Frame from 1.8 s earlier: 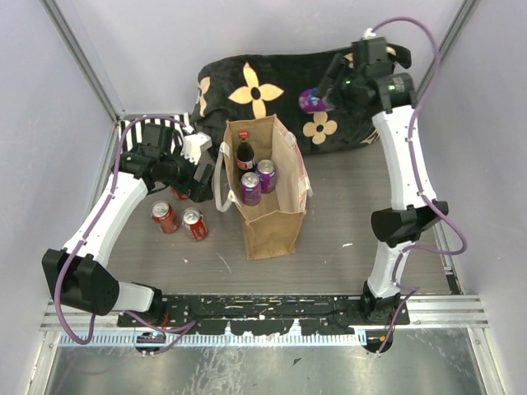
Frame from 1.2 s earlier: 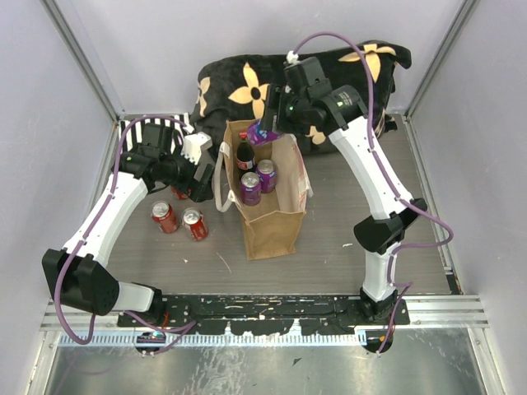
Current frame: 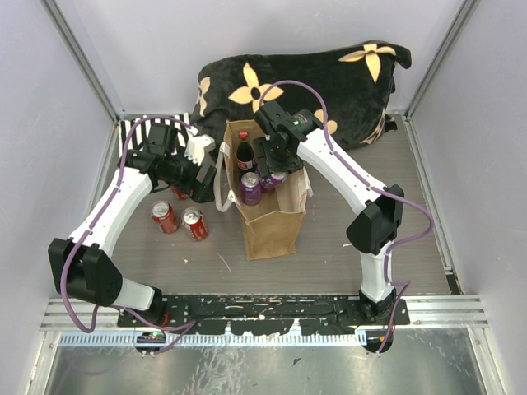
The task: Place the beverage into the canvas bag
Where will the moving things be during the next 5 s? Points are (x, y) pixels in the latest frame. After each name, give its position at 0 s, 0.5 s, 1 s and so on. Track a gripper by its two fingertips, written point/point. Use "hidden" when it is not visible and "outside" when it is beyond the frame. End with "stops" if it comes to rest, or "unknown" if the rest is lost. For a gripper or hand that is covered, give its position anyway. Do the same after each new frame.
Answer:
purple soda can: (274, 179) (278, 178) (278, 178) (276, 180) (275, 183) (275, 187) (274, 192) stops
robot's left gripper: (194, 184)/(214, 198) (195, 185)/(214, 198) (196, 185)/(215, 198) (196, 185)/(215, 198) (197, 187)/(216, 200) (198, 187)/(216, 200) (199, 186)/(217, 198) (199, 184)/(218, 196) (200, 183)/(218, 196) (200, 183)/(218, 195) (178, 170)/(200, 173)
robot's right gripper: (267, 177)/(288, 172) (269, 182)/(291, 177) (269, 182)/(290, 176) (267, 177)/(289, 172) (268, 183)/(289, 178) (268, 187)/(289, 181) (267, 192)/(287, 185) (266, 192)/(285, 185) (263, 190)/(286, 181) (262, 180)/(288, 172) (261, 157)/(290, 149)

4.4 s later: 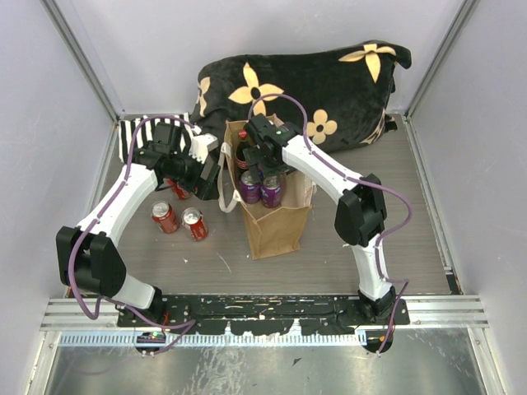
red cola can: (179, 184) (179, 184) (179, 184) (179, 184) (179, 184) (179, 184) (179, 184) (179, 175) (192, 144) (241, 113) (261, 164)
robot's left gripper: (200, 183)/(218, 195) (182, 172)/(204, 177) (166, 165)/(189, 169) (165, 165)/(188, 171) (168, 167)/(192, 173) (165, 168)/(188, 174) (171, 173)/(184, 176) (169, 174)/(185, 178) (168, 109)/(186, 112) (234, 105)/(248, 113) (253, 153)/(261, 165)
robot's right gripper: (262, 181)/(287, 173) (262, 163)/(290, 155) (275, 137)/(306, 132) (277, 143)/(308, 138) (277, 146)/(307, 141) (276, 147)/(307, 143) (279, 149)/(310, 144) (280, 151)/(310, 147) (284, 147)/(314, 144) (298, 141)/(330, 140) (315, 140)/(347, 142)

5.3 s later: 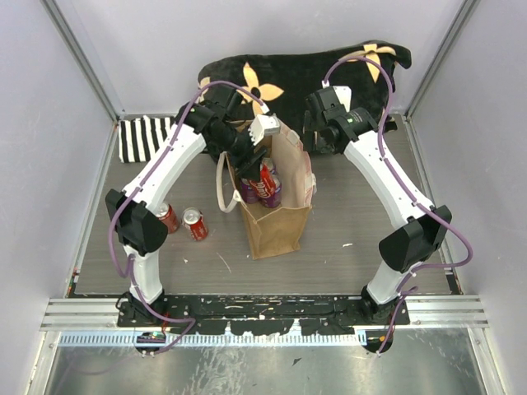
red cola can: (261, 181) (259, 190) (257, 198) (256, 204) stops
robot's left gripper: (253, 165)/(259, 179) (251, 184)/(254, 199) (249, 186)/(251, 202) (254, 192)/(256, 206) (256, 194)/(258, 209) (255, 190)/(259, 210) (257, 177)/(262, 200) (194, 118)/(216, 136) (153, 188)/(176, 195) (150, 203)/(172, 213) (153, 209)/(168, 215)
robot's right gripper: (316, 147)/(348, 148) (320, 148)/(352, 150) (321, 148)/(353, 150) (323, 146)/(355, 149) (326, 149)/(358, 151) (326, 150)/(358, 152) (324, 150)/(356, 154) (322, 145)/(354, 150) (319, 150)/(350, 155) (319, 153)/(350, 159) (319, 155)/(350, 161)

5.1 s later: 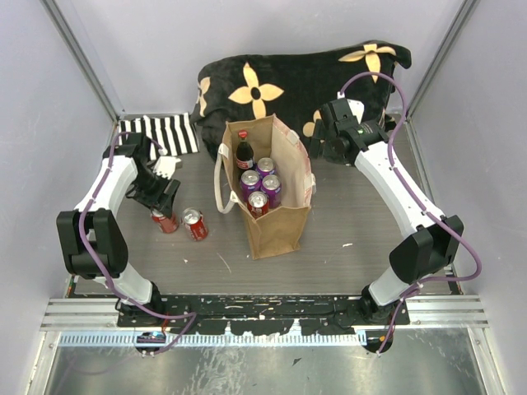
red cola can: (165, 216) (165, 216) (176, 140) (233, 119) (274, 155) (283, 184) hidden hidden hidden hidden hidden
robot's left gripper: (153, 209)/(168, 215) (154, 213)/(169, 220) (147, 152)/(165, 159) (211, 107)/(227, 116) (255, 144)/(263, 159) (271, 174)/(274, 189) (277, 191)/(279, 208) (279, 196)/(280, 213) (272, 209)/(273, 225) (266, 217)/(267, 233) (267, 221)/(268, 236)
robot's right gripper: (319, 156)/(350, 162) (319, 157)/(349, 164) (318, 157)/(349, 163) (319, 160)/(350, 167) (325, 165)/(356, 173) (331, 171)/(363, 178) (331, 172)/(364, 180) (331, 180)/(363, 187) (331, 179)/(363, 186) (333, 178)/(366, 185) (334, 177)/(366, 184)

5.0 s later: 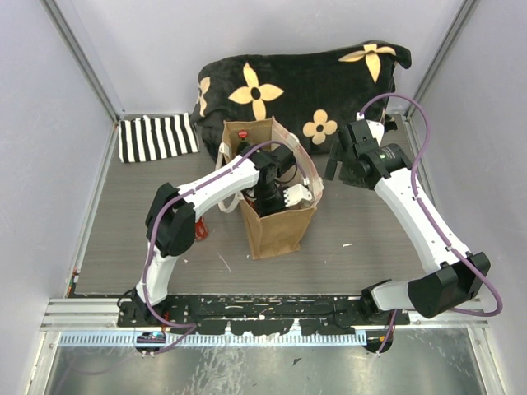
robot's left gripper: (267, 221)/(268, 236) (269, 218)/(271, 235) (275, 207)/(278, 229) (272, 180)/(280, 202) (215, 122)/(237, 137) (134, 164)/(161, 158) (130, 199)/(155, 190) (128, 207)/(154, 196) (129, 210)/(155, 199) stops
robot's right gripper: (334, 176)/(367, 184) (334, 175)/(367, 183) (333, 173)/(365, 181) (330, 164)/(362, 172) (309, 111)/(342, 114) (233, 103)/(261, 96) (175, 157)/(202, 137) (180, 208)/(202, 186) (181, 219)/(202, 199) (179, 218)/(200, 199) (176, 223)/(197, 202)

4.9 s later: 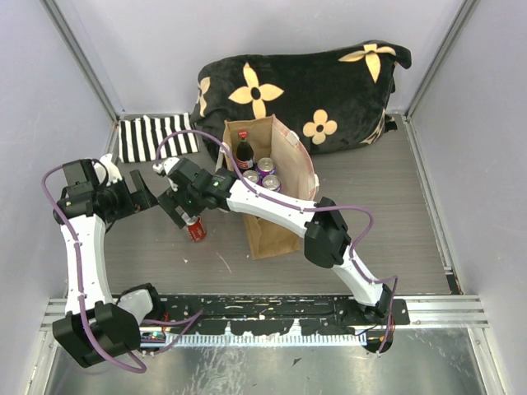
red cola can: (195, 225) (194, 225) (197, 225) (210, 168) (237, 114) (263, 173) (266, 207) hidden (262, 209) (254, 214) (256, 212)
robot's left gripper: (131, 211)/(157, 200) (133, 211)/(158, 200) (134, 211)/(158, 201) (130, 202)/(154, 189) (165, 182)/(187, 172) (195, 173)/(216, 166) (203, 174)/(224, 168) (203, 174)/(224, 168) (204, 174)/(225, 168) (206, 174)/(227, 169) (208, 176)/(228, 171)
robot's right gripper: (176, 222)/(197, 201) (183, 230)/(203, 211) (186, 228)/(201, 213) (176, 192)/(194, 177) (230, 105)/(256, 98) (253, 175)/(275, 167) (254, 218)/(274, 206) (246, 220)/(266, 209) (249, 218)/(270, 206) (239, 222)/(258, 210) (242, 224)/(260, 211)

